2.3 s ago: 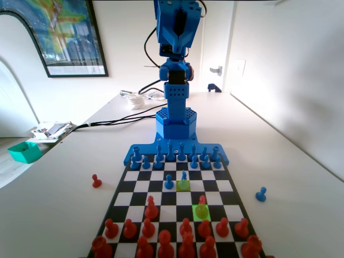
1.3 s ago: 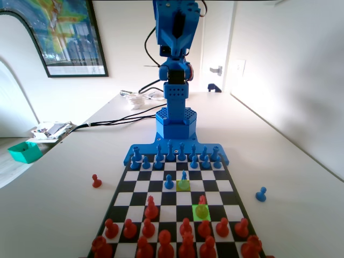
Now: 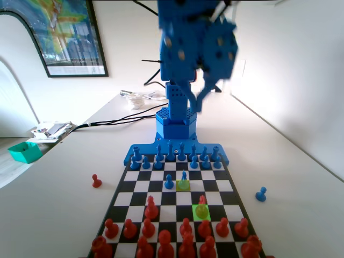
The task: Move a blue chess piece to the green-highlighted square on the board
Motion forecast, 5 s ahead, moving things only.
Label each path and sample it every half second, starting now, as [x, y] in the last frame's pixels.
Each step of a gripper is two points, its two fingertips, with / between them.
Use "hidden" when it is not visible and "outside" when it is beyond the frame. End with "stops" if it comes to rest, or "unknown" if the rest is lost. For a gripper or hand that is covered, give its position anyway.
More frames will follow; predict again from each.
red chess knight: [202, 207] [202, 207] [202, 207] [202, 207] [202, 207] [202, 207] [202, 207] [202, 207] [201, 202] [172, 183] [123, 155]
gripper: [189, 133]/[189, 133] [201, 183]/[217, 184] [201, 202]/[216, 202] [199, 205]/[212, 205] [197, 211]/[209, 211] [200, 218]/[212, 218] [200, 219]/[208, 219] [199, 218]/[207, 218] [199, 215]/[200, 215] [198, 193]/[199, 193] [132, 163]/[133, 163]

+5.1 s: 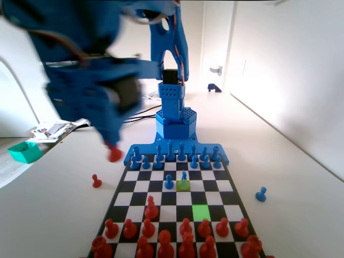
red chess knight: [113, 150] [66, 162] [74, 186] [84, 189] [89, 191] stops
gripper: [113, 157]/[114, 158] [71, 168]/[71, 169] [77, 190]/[78, 191] [91, 195]/[91, 195] [92, 194]/[99, 199] [89, 175]/[99, 179] [119, 147]/[133, 147] [169, 171]/[179, 170] [177, 186]/[186, 184] [182, 190]/[192, 188] [184, 193]/[193, 191]

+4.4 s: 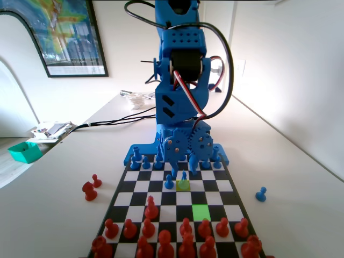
blue chess knight: [184, 181] [184, 182] [185, 183] [185, 183] [192, 185] [198, 188] [200, 196] [202, 204] [202, 206] stops
gripper: [180, 189]/[190, 188] [184, 193]/[193, 191] [180, 193]/[189, 192] [182, 196]/[183, 195] [185, 190]/[186, 190] [193, 200]/[194, 200] [198, 212]/[199, 212] [199, 214]/[201, 214] [199, 213]/[213, 213] [205, 164]/[218, 163] [186, 85]/[187, 85]

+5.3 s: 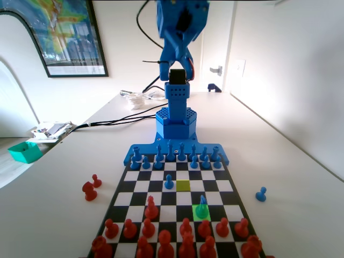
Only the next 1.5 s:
gripper: [176, 77]/[176, 77] [172, 76]/[172, 76] [171, 65]/[171, 65] [171, 65]/[171, 65]

